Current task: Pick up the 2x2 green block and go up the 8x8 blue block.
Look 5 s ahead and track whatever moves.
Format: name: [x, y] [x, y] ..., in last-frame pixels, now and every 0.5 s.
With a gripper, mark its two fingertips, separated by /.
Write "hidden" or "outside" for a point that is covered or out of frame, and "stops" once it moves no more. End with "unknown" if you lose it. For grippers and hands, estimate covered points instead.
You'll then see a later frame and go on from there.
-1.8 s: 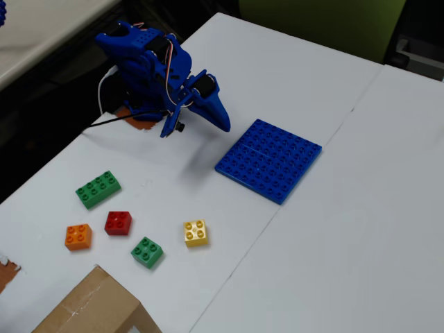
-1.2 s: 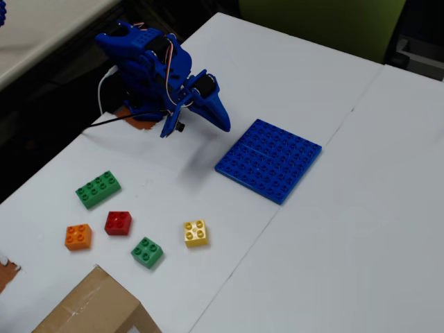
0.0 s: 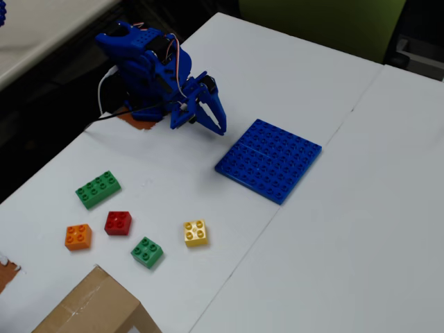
2x2 green block: [147, 253] [147, 253] [147, 253] [147, 253] [147, 253] [147, 253] [147, 253] [147, 253] [147, 253] [145, 256] [142, 264]
blue robot gripper: [223, 135]/[225, 131] [217, 132]/[222, 126] [208, 123]/[216, 115] [184, 101]/[202, 89] [155, 128]/[188, 110] [134, 175]/[166, 156] [129, 217]/[159, 197] [128, 247]/[156, 226] [131, 258]/[158, 237] [134, 264]/[160, 243] [135, 264]/[161, 243]

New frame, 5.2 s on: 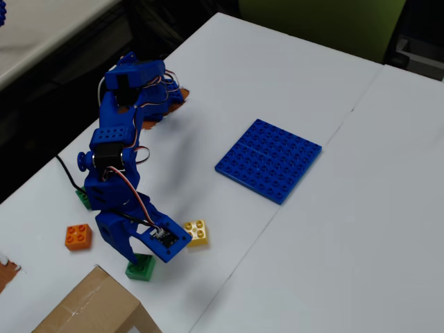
2x2 green block: [140, 267] [140, 267] [140, 267] [138, 274] [138, 273] [158, 185] [249, 115] [263, 98] [267, 93] stops
blue robot gripper: [136, 264]/[161, 243] [114, 275]/[142, 245] [124, 285]/[150, 259] [130, 285]/[149, 266] [130, 287]/[148, 268] [152, 198]/[169, 180] [243, 128]/[259, 110] [258, 112]/[272, 94] [263, 108]/[276, 89] stops

